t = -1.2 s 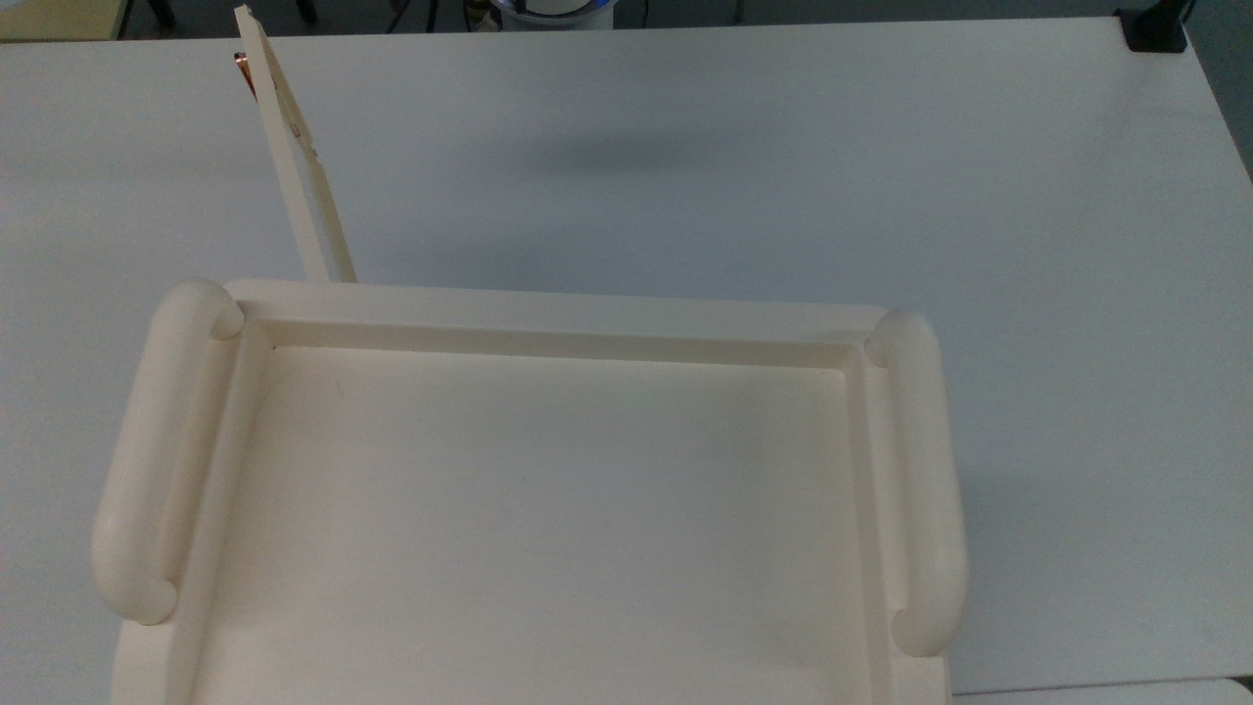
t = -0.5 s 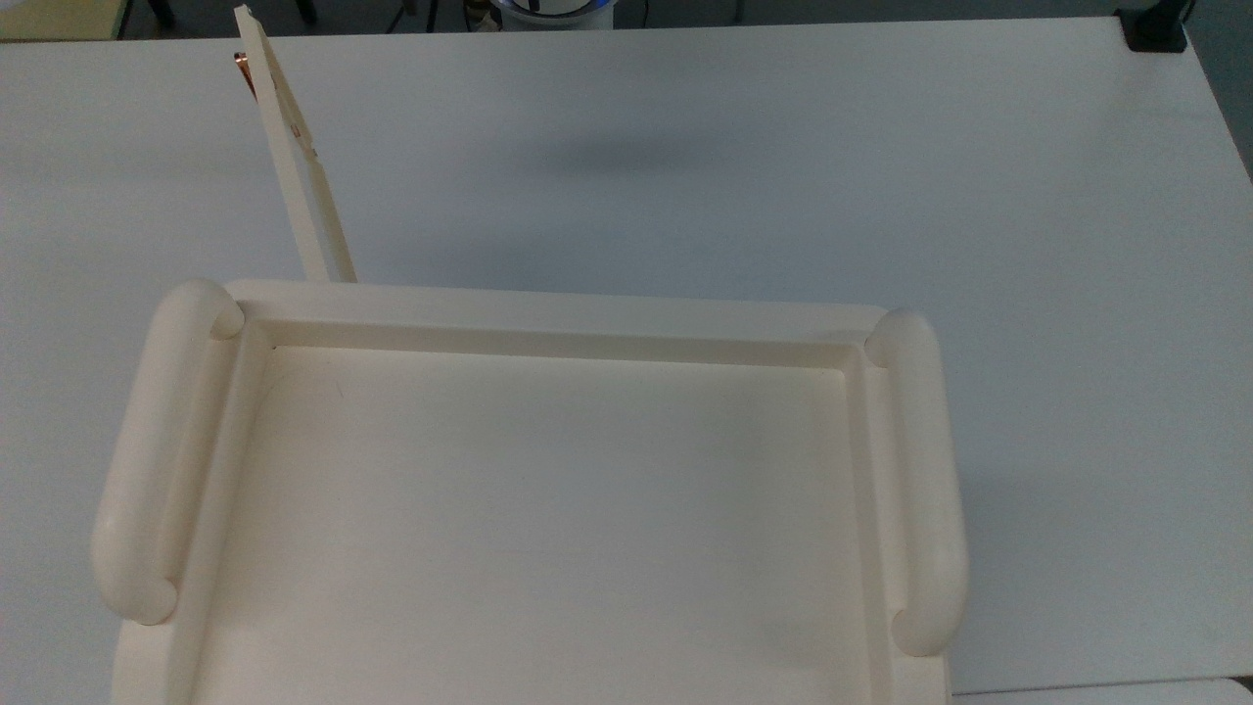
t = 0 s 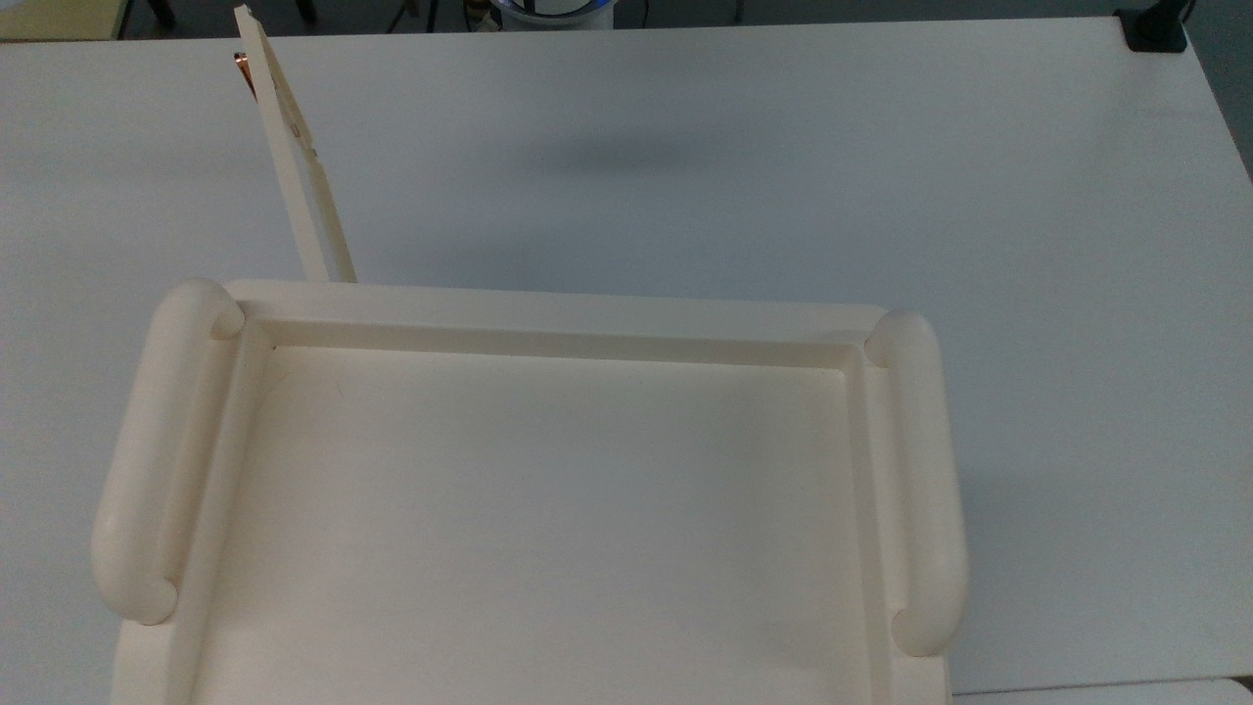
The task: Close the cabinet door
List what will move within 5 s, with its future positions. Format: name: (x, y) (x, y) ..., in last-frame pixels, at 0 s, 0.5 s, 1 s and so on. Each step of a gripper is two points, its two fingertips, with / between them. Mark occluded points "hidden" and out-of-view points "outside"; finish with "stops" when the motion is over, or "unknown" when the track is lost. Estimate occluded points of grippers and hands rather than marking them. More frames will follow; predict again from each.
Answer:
cream cabinet door: (309, 211) (309, 211) (309, 211) (309, 211) (309, 211) (317, 211) (355, 212) (425, 218) (488, 241) (533, 290) (558, 327)
gripper: (424, 22)/(527, 18) (458, 31)/(488, 28) (354, 1)/outside outside (136, 58)/(137, 57) (157, 121)/(158, 121) (257, 150)/(257, 150) (388, 172)/(389, 172) (502, 193)/(505, 193) (603, 257)/(606, 256) (661, 322)/(665, 321)

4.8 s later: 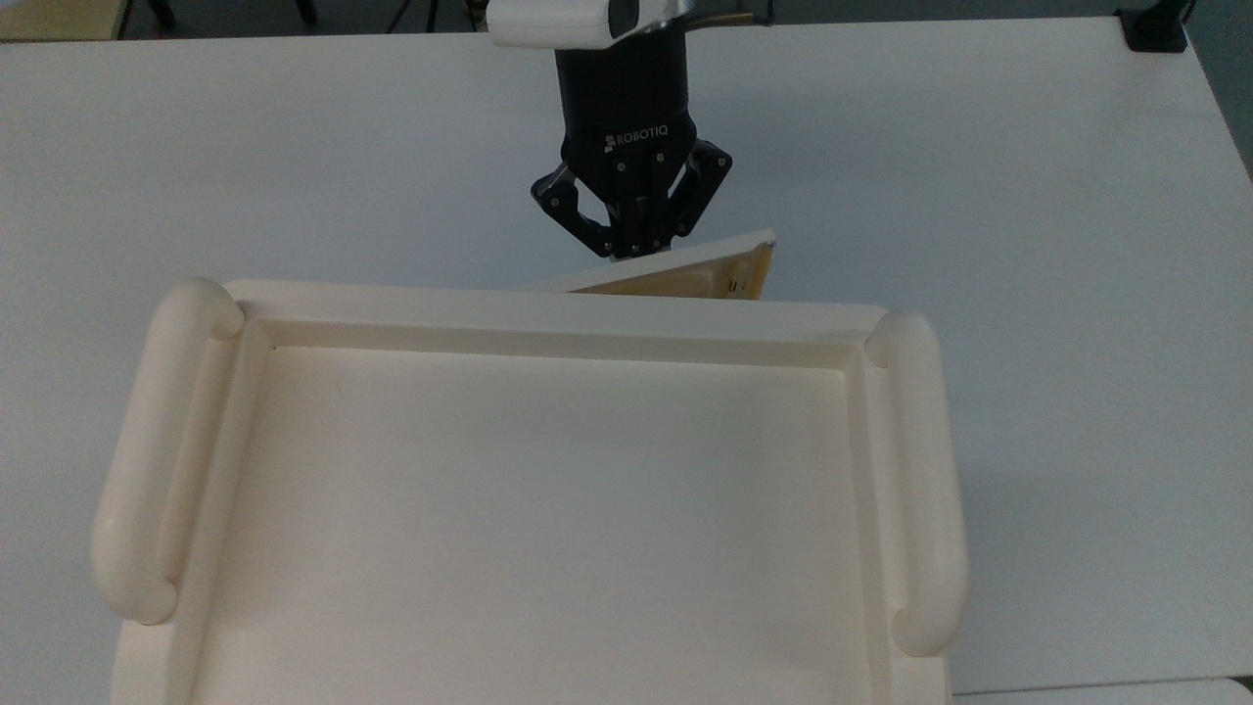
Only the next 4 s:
gripper: (645, 305)/(648, 304) (665, 343)/(669, 342) (656, 400)/(660, 400) (662, 408)/(666, 408) (643, 370)/(646, 369) (583, 195)/(596, 194) (517, 19)/(612, 12) outside (471, 40)/(581, 36)

